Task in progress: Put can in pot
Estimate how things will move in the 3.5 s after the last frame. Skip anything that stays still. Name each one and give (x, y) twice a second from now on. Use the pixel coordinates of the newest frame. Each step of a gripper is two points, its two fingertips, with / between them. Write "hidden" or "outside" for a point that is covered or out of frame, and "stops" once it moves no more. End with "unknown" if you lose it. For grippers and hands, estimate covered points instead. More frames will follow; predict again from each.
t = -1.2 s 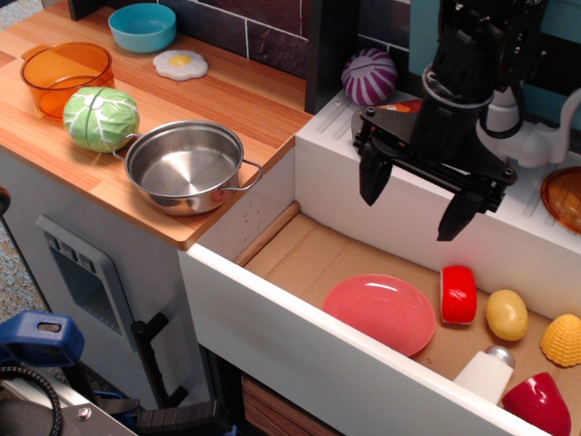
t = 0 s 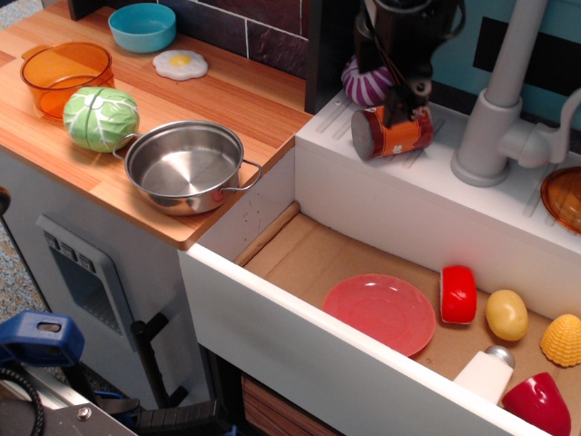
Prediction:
orange can: (392, 130) (387, 130) (382, 130) (377, 131) (317, 128) (242, 125) (193, 132) (182, 157)
black robot gripper: (365, 74)/(390, 126) (364, 88)/(390, 138) (363, 102)/(389, 149) (362, 115)/(389, 160) (303, 117)/(330, 162) (229, 115)/(257, 161) (183, 117)/(211, 163) (179, 125)/(206, 170)

